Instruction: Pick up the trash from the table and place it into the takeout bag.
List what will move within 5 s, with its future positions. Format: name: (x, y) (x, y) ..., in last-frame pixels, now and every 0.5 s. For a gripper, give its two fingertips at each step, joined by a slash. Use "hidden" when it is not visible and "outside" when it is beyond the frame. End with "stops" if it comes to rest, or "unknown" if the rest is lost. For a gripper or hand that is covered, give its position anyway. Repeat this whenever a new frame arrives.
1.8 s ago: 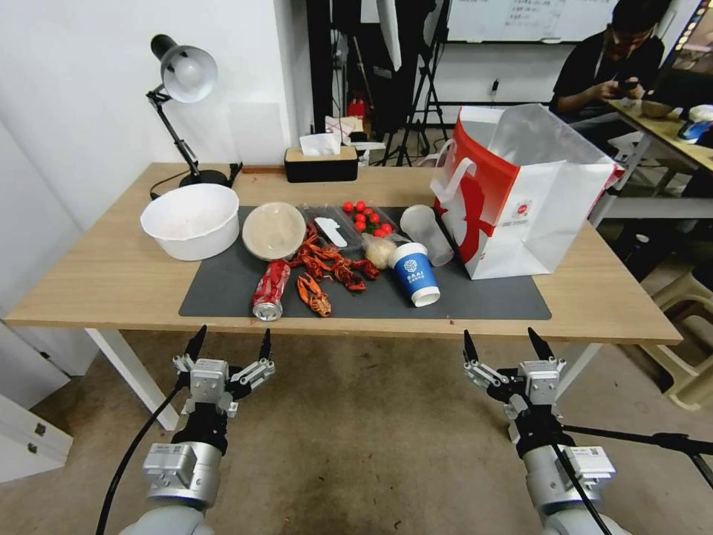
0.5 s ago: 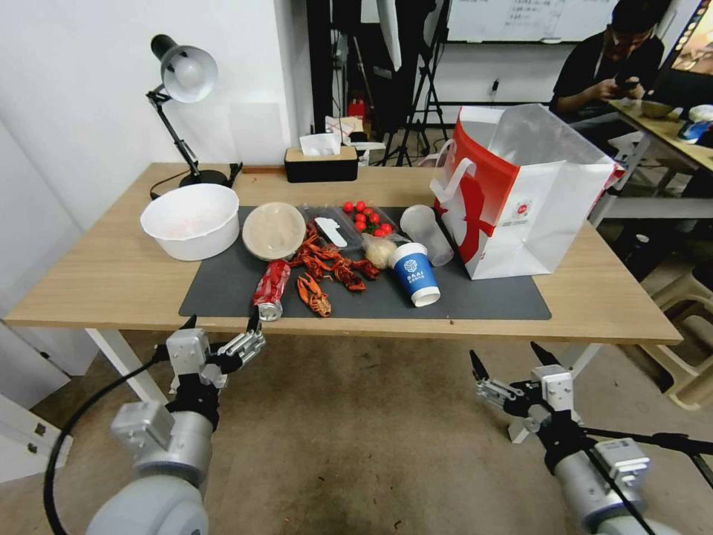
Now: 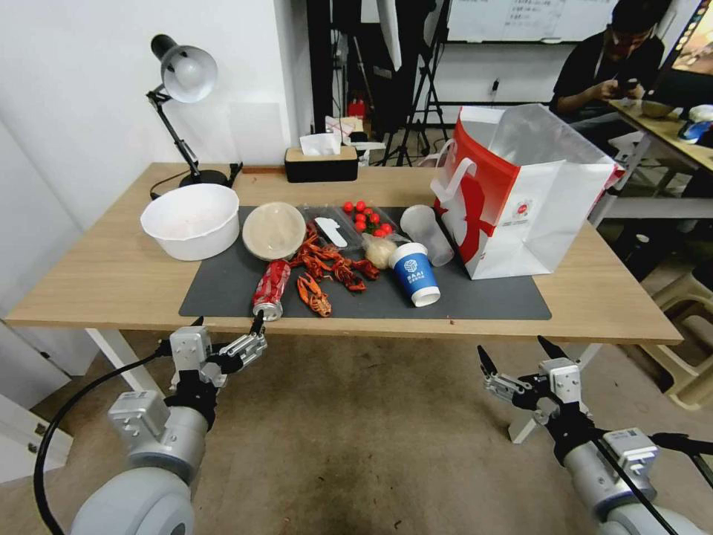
blue and white paper cup: (414, 274) (414, 274) (414, 274) (414, 274) (414, 274) (415, 274) (424, 255) (464, 168) (511, 114) (518, 118) hidden
robot's left gripper: (205, 319)/(262, 313) (209, 323)/(265, 318) (213, 325)/(268, 320) (206, 329)/(262, 323) (204, 334)/(259, 327) (197, 337)/(253, 328) (197, 336)/(253, 328) (197, 335)/(253, 327) (193, 336)/(249, 327) (188, 336)/(245, 327) (187, 334)/(244, 325)
robot's right gripper: (537, 338)/(479, 348) (532, 335)/(475, 345) (523, 292)/(470, 297) (477, 264)/(433, 269) (441, 257)/(399, 262) (437, 271)/(401, 274) (427, 271)/(411, 272) (436, 236)/(428, 237) (511, 119)/(504, 119) (541, 117)/(516, 110) (549, 122)/(501, 111)

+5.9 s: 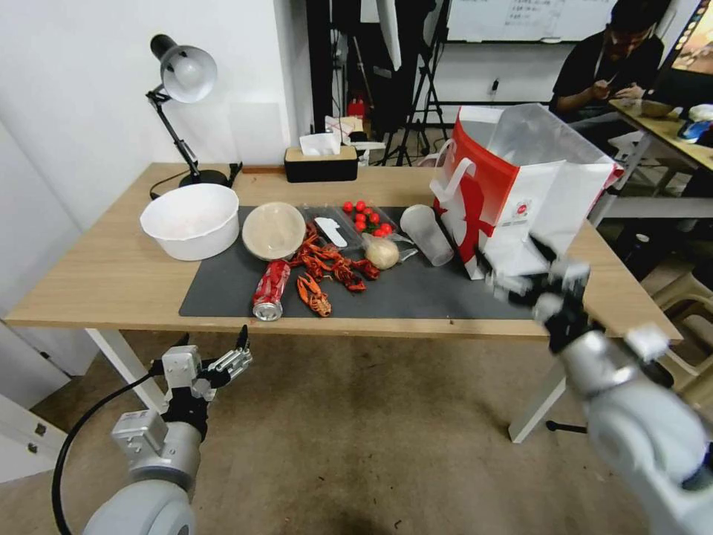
robot's right gripper: (527, 202)/(473, 216) (523, 317)/(471, 325) (515, 332)/(464, 340) (495, 296)/(445, 306) (446, 254)/(401, 267) (442, 232)/(399, 245) (451, 224)/(409, 232) (454, 233)/(411, 237) (452, 241)/(410, 244) (443, 245)/(422, 246) (446, 235)/(426, 237)

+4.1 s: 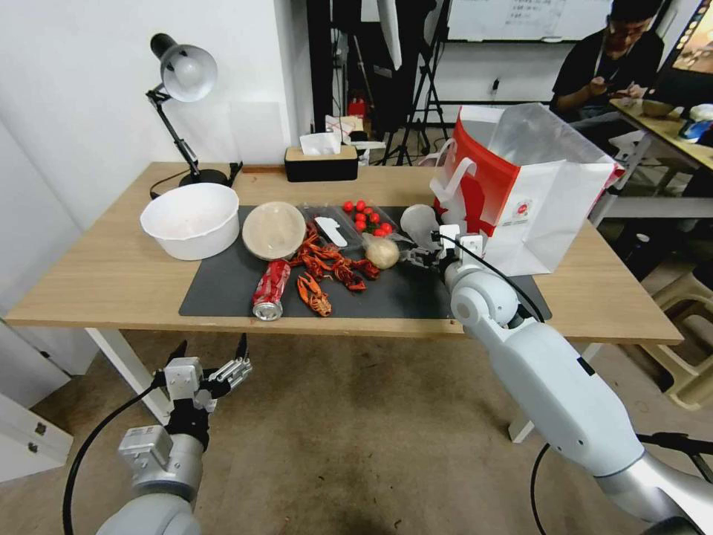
translucent plastic cup: (426, 234) (426, 233) (428, 227) (430, 221) (472, 161) (524, 109) (548, 95) hidden hidden hidden hidden
robot's right gripper: (450, 242)/(411, 244) (443, 245)/(423, 246) (446, 232)/(425, 234) (446, 244)/(427, 247) (465, 194)/(457, 195) (537, 102)/(533, 101) (539, 129)/(527, 127) (549, 141)/(507, 132) (554, 128)/(501, 122) (526, 127)/(470, 137) (513, 183)/(457, 196)

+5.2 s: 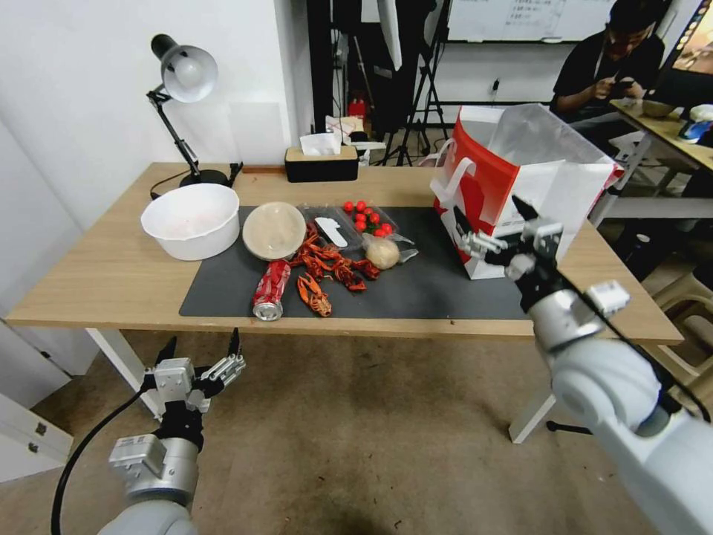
bun in clear plastic wrapper: (384, 252) (384, 252) (384, 252) (384, 252) (384, 252) (384, 252) (384, 252) (384, 252) (384, 252) (391, 250) (416, 218)
robot's right gripper: (512, 204)/(456, 215) (518, 248)/(463, 254) (498, 323)/(447, 325) (485, 321)/(435, 324) (444, 268)/(400, 275) (412, 235)/(369, 242) (404, 235)/(364, 242) (403, 244)/(364, 253) (394, 249)/(372, 253) (393, 250)/(389, 251) (418, 220)/(415, 221)

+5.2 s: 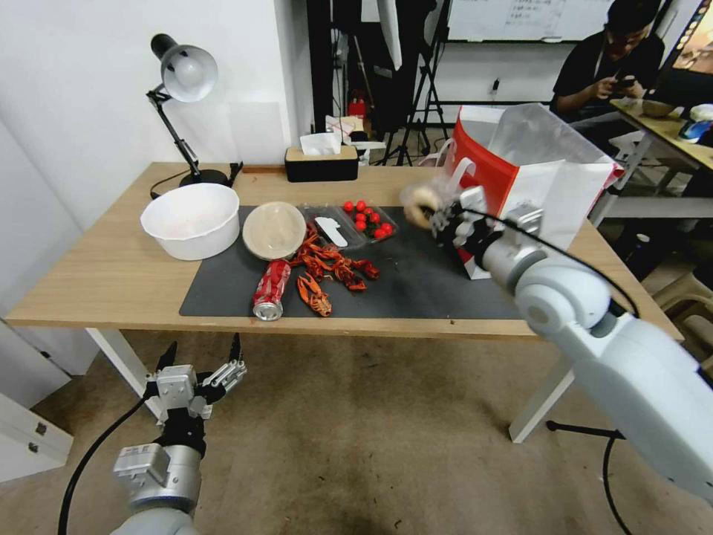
bun in clear plastic wrapper: (427, 205) (492, 88) (528, 108) (533, 119) hidden hidden hidden hidden hidden hidden hidden
robot's left gripper: (179, 344)/(238, 335) (179, 345)/(239, 336) (178, 343)/(238, 335) (177, 341)/(236, 333) (172, 342)/(232, 333) (174, 339)/(235, 331) (174, 339)/(235, 331) (172, 338)/(233, 329) (179, 333)/(238, 326) (191, 312)/(248, 308) (212, 290)/(263, 289)
robot's right gripper: (431, 189)/(428, 190) (498, 83)/(495, 84) (540, 106)/(536, 106) (547, 124)/(526, 122) (555, 134)/(507, 128) (542, 118)/(489, 113) (518, 129)/(466, 131) (525, 184)/(471, 190) (553, 311)/(500, 310) (531, 332)/(480, 333) (523, 336)/(472, 339)

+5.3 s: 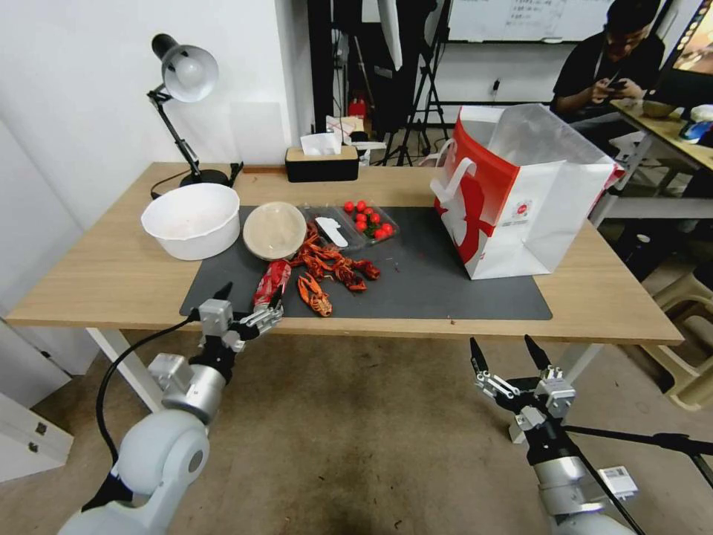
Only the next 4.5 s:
red soda can: (271, 290) (271, 290) (270, 289) (270, 289) (263, 282) (257, 265) (307, 215) (358, 164) (440, 105) (513, 81)
robot's left gripper: (233, 285)/(281, 287) (243, 295)/(289, 294) (247, 302)/(291, 299) (257, 303)/(286, 299) (252, 298)/(275, 295) (247, 276)/(272, 276) (278, 213)/(300, 218) (341, 173)/(361, 181) (399, 130)/(422, 138) (483, 90)/(505, 105)

